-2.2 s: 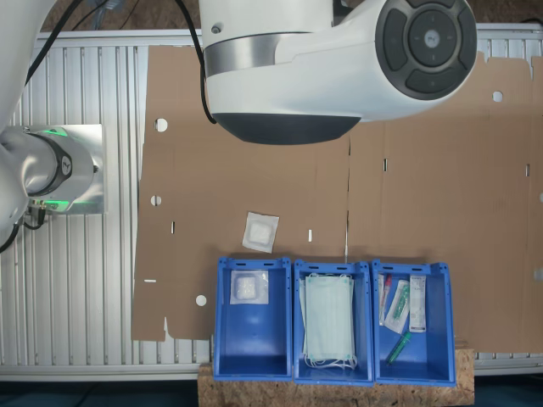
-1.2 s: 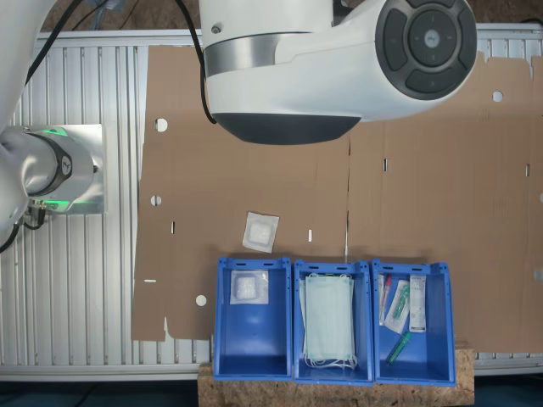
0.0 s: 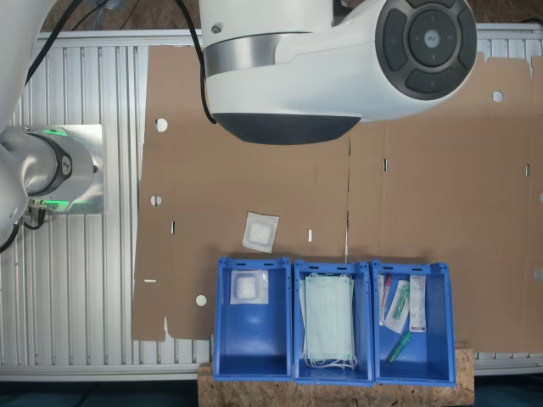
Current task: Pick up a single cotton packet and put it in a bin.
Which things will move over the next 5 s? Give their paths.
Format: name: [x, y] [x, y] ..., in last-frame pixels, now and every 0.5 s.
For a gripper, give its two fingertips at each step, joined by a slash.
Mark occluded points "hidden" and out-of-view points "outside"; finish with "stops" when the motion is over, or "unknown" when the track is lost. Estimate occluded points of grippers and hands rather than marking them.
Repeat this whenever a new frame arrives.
gripper: [347, 93]/[288, 97] [347, 93]/[288, 97] [344, 98]/[286, 102] [340, 135]/[286, 138] [311, 157]/[263, 161] [289, 181]/[245, 185] [293, 197]/[249, 201] [289, 205]/[247, 209] [278, 219]/[239, 221] [278, 228]/[240, 230] [279, 234]/[242, 236]

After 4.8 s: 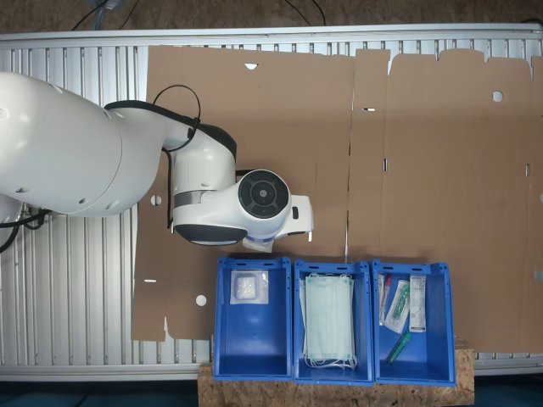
gripper: [279, 232]/[241, 234] [277, 238]/[241, 240] [276, 241]/[240, 243] [279, 239]/[244, 242] [281, 238]/[246, 241] [281, 238]/[246, 241] [281, 239]/[246, 242] [279, 239]/[244, 242] [277, 239]/[242, 242] [272, 239]/[246, 241] [265, 240]/[255, 241]

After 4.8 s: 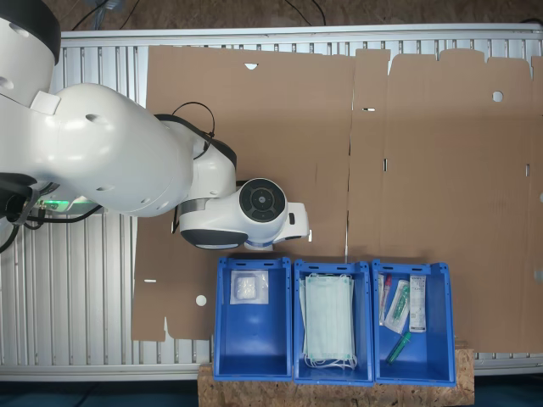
gripper: [268, 240]/[250, 241] [261, 240]/[258, 240] [266, 238]/[263, 238] [272, 233]/[269, 233] [263, 244]/[259, 244] [260, 297]/[256, 297] [255, 325]/[251, 325] [254, 327]/[250, 328] [254, 327]/[250, 328] [254, 327]/[250, 328] [265, 326]/[239, 329]

